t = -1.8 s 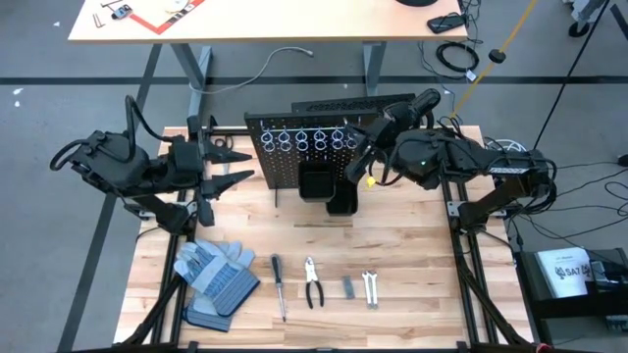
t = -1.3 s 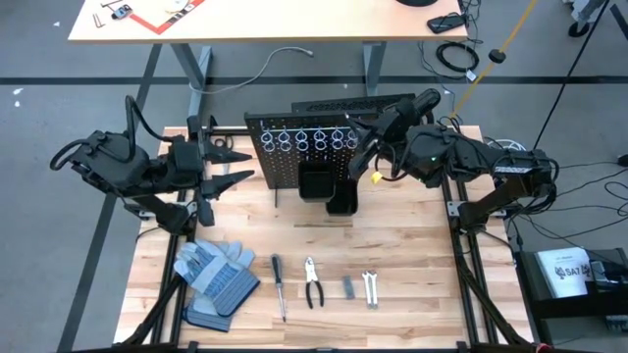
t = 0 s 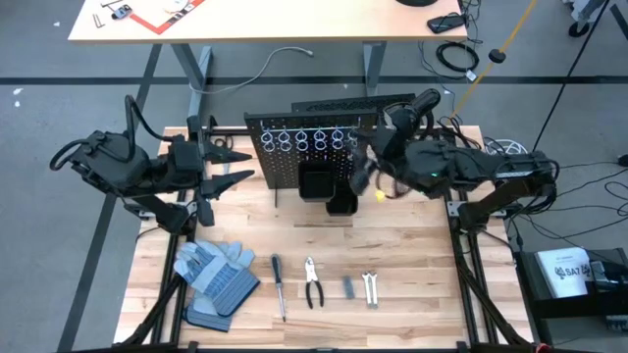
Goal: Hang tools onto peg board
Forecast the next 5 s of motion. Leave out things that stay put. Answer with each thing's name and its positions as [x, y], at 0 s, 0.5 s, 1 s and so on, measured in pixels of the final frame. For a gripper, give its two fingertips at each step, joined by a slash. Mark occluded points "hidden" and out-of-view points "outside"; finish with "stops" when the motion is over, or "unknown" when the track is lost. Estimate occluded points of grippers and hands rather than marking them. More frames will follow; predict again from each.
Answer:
silver wrench: [374, 290] [374, 290] [374, 290] [374, 290] hidden hidden hidden hidden [373, 269] [373, 269] hidden
robot's left gripper: [253, 157]/[255, 171] [264, 171]/[266, 185] [280, 189]/[282, 202] stops
robot's right gripper: [342, 143]/[349, 134] [374, 200]/[378, 189] [379, 261]/[382, 252] [377, 278]/[381, 271] [372, 283]/[377, 274] [373, 264]/[379, 255] [366, 261]/[372, 252] [366, 263]/[373, 255] [369, 259]/[372, 255] [370, 258]/[370, 258] [362, 252]/[362, 252]

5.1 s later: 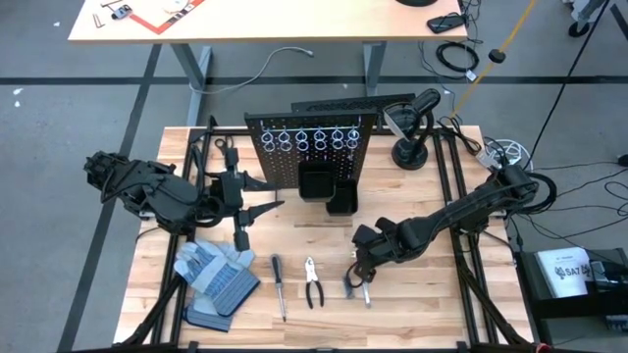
silver wrench: hidden hidden hidden hidden [363, 261] [354, 263] [353, 264] [352, 265] stops
robot's left gripper: [283, 187]/[285, 201] [283, 188]/[285, 201] [283, 188]/[285, 201] [283, 187]/[285, 201] [283, 188]/[285, 201] [283, 187]/[285, 201] [276, 217]/[276, 223] [299, 259]/[299, 260] [313, 270]/[313, 271] stops
robot's right gripper: [361, 252]/[361, 252] [365, 259]/[366, 251] [362, 259]/[363, 252] [363, 258]/[363, 258] [356, 257]/[356, 257] [344, 259]/[344, 259] [345, 260]/[345, 259] [345, 263]/[344, 257] [342, 269]/[342, 261] [343, 265]/[343, 264] [339, 263]/[339, 263]

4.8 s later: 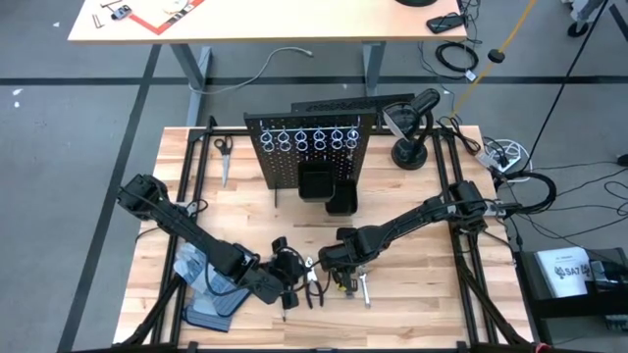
robot's left gripper: [311, 269]/[311, 270] [309, 268]/[309, 269] [321, 259]/[322, 262] [326, 261]/[326, 271] [332, 264]/[332, 274] [330, 266]/[330, 272] [330, 267]/[330, 267] stops
robot's right gripper: [341, 263]/[341, 263] [337, 264]/[337, 264] [336, 266]/[336, 266] [336, 267]/[336, 267] [336, 267]/[336, 267] [336, 267]/[336, 267] [336, 267]/[336, 267] [348, 269]/[348, 263] [365, 268]/[366, 259] [363, 265]/[363, 259] [363, 264]/[363, 264]

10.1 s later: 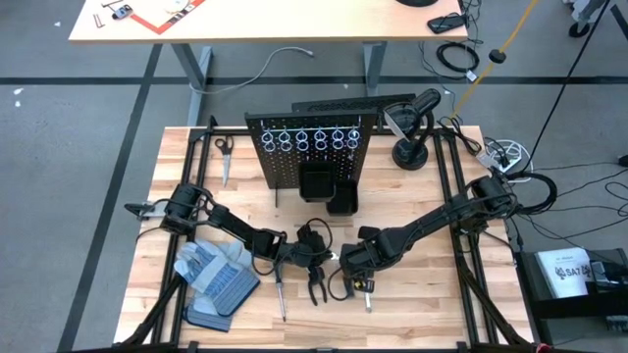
robot's left gripper: [324, 254]/[325, 258] [325, 254]/[326, 258] [332, 256]/[333, 260] [334, 258]/[335, 261] [335, 258]/[335, 261] [333, 254]/[334, 258] [333, 253]/[334, 257] [335, 252]/[336, 255] [338, 260]/[339, 264] stops
robot's right gripper: [357, 268]/[358, 259] [359, 269]/[360, 259] [361, 265]/[362, 265] [362, 265]/[362, 265] [355, 265]/[355, 265] [355, 271]/[356, 271] [355, 264]/[356, 254] [359, 254]/[359, 246] [354, 255]/[353, 250] stops

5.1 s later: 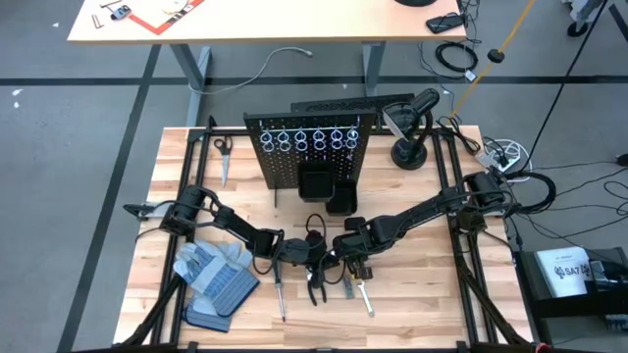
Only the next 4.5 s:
robot's left gripper: [339, 261]/[339, 264] [341, 259]/[341, 263] [336, 257]/[336, 261] [331, 262]/[331, 266] [330, 263]/[331, 267] [330, 263]/[331, 267] [330, 260]/[331, 264] [330, 259]/[331, 263] [330, 259]/[331, 264] [327, 259]/[327, 268]
robot's right gripper: [352, 255]/[352, 255] [350, 257]/[350, 257] [347, 256]/[347, 256] [353, 269]/[352, 264] [356, 271]/[355, 262] [357, 268]/[357, 268] [354, 264]/[354, 264] stops

